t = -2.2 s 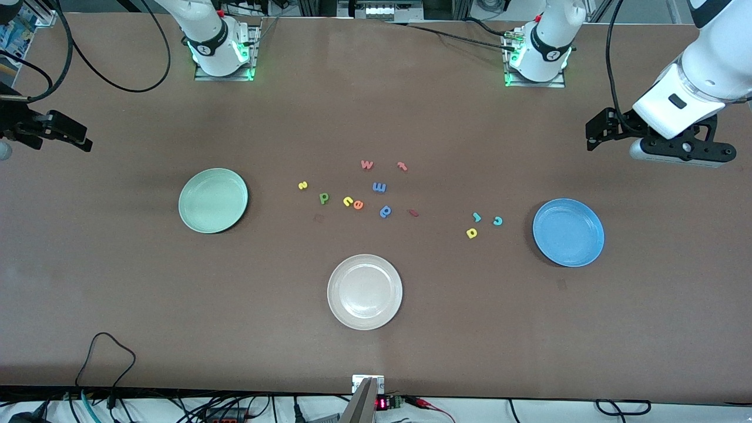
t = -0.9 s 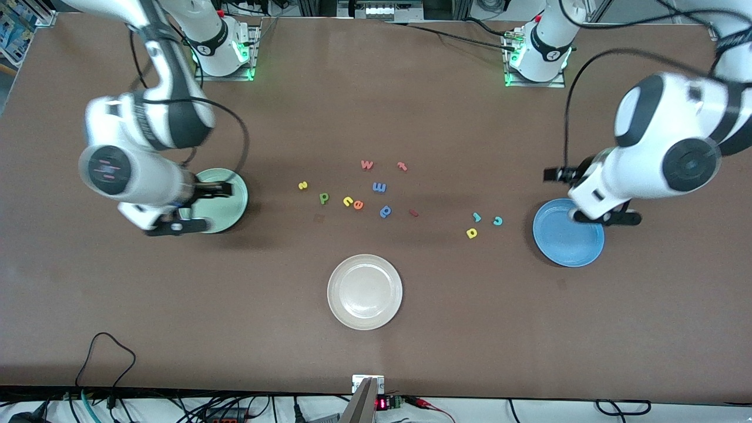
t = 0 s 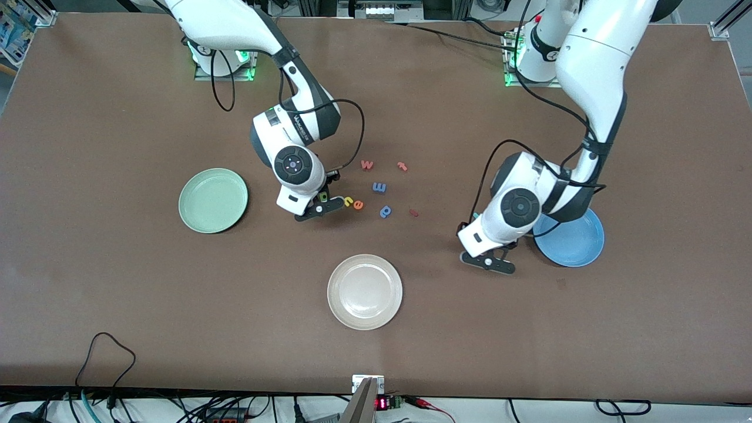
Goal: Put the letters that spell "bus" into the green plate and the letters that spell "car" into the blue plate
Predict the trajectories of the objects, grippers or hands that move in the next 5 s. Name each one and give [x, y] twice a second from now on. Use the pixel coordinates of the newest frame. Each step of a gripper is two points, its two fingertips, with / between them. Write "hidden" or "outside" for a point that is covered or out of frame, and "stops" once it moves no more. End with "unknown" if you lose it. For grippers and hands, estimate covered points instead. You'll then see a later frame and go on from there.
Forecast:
yellow letter u: [348, 201] [348, 201] [348, 201] [348, 201] [348, 201] [348, 201] [348, 201] [351, 197] [291, 211] [251, 214] [228, 208]
robot's left gripper: [466, 237]/[495, 245] [462, 229]/[485, 238] [463, 231]/[475, 236] [470, 240]/[480, 243] [556, 239]/[566, 243] [547, 233]/[559, 239] [532, 221]/[562, 234] [494, 214]/[518, 225] [490, 218]/[508, 227] [498, 222]/[505, 225] [521, 220]/[529, 224]
robot's right gripper: [305, 190]/[327, 182] [323, 197]/[338, 192] [336, 199]/[350, 194] [338, 200]/[351, 195] [340, 200]/[352, 196] [344, 203]/[354, 199] [346, 203]/[353, 200] [348, 194]/[355, 191] [279, 210]/[288, 209] [234, 210]/[243, 209] [211, 205]/[219, 204]

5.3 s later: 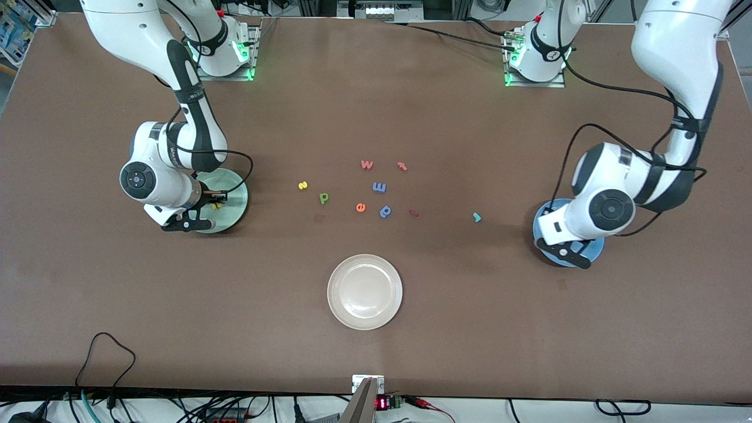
teal letter r: [476, 216] [476, 216] [476, 216] [476, 216] hidden hidden hidden hidden hidden hidden [572, 240]
robot's left gripper: [556, 225]/[564, 229] [558, 228]/[570, 233] [525, 215]/[557, 228] [473, 214]/[504, 215] [466, 217]/[482, 216] [468, 220]/[483, 220] [473, 219]/[478, 219] [516, 224]/[522, 224] [578, 238]/[585, 239] [566, 231]/[591, 236] [550, 202]/[588, 209]
robot's right gripper: [209, 202]/[221, 202] [242, 202]/[266, 198] [287, 196]/[303, 193] [311, 202]/[327, 200] [318, 201]/[334, 199] [321, 200]/[333, 199] [319, 203]/[328, 202] [242, 206]/[251, 206] [215, 201]/[224, 200] [208, 196]/[234, 193] [239, 190]/[267, 184]

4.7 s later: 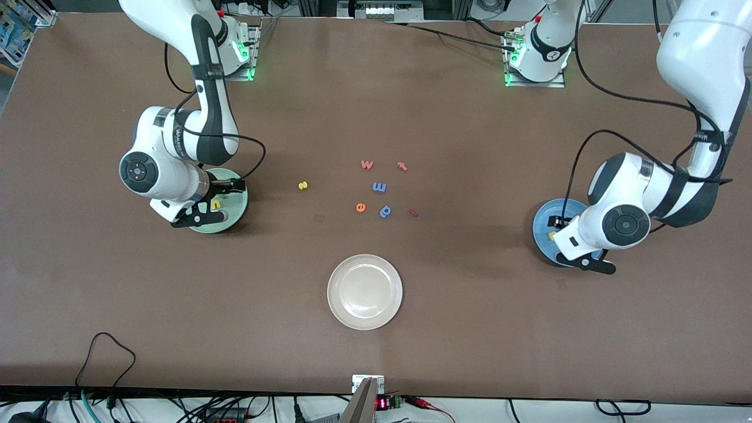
robot's left gripper: [558, 224]/[591, 230] [558, 189]/[599, 196] [574, 174]/[619, 181] [593, 185]/[637, 185] [600, 151]/[647, 151] [601, 148]/[647, 148] [606, 148]/[654, 149] [606, 137]/[655, 138] [605, 139]/[653, 140] stops
robot's right gripper: [208, 195]/[239, 190] [260, 185]/[284, 180] [289, 184]/[310, 181] [293, 187]/[313, 185] [294, 187]/[314, 185] [295, 188]/[312, 187] [301, 188]/[310, 187] [273, 189]/[283, 189] [207, 190]/[216, 190] [191, 202]/[201, 201] [195, 210]/[215, 207]

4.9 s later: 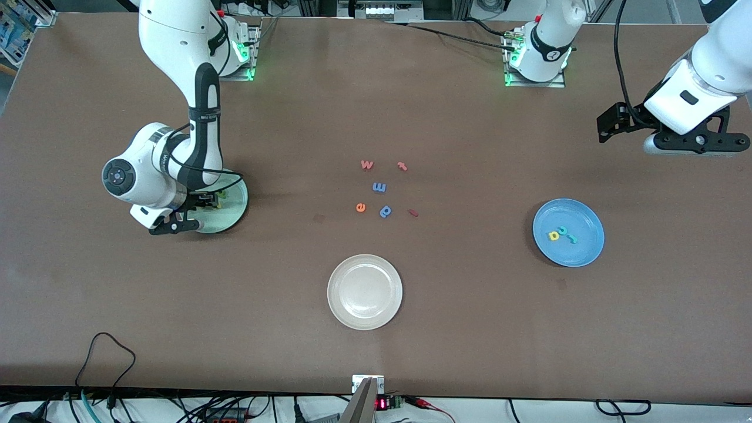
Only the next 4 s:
robot's right gripper: [196, 208]/[213, 206] [175, 212]/[207, 209] [185, 207]/[219, 204] [178, 202]/[214, 200] [125, 192]/[170, 190] [34, 161]/[77, 166] [45, 165]/[91, 167] [48, 154]/[93, 157] [51, 147]/[96, 149]

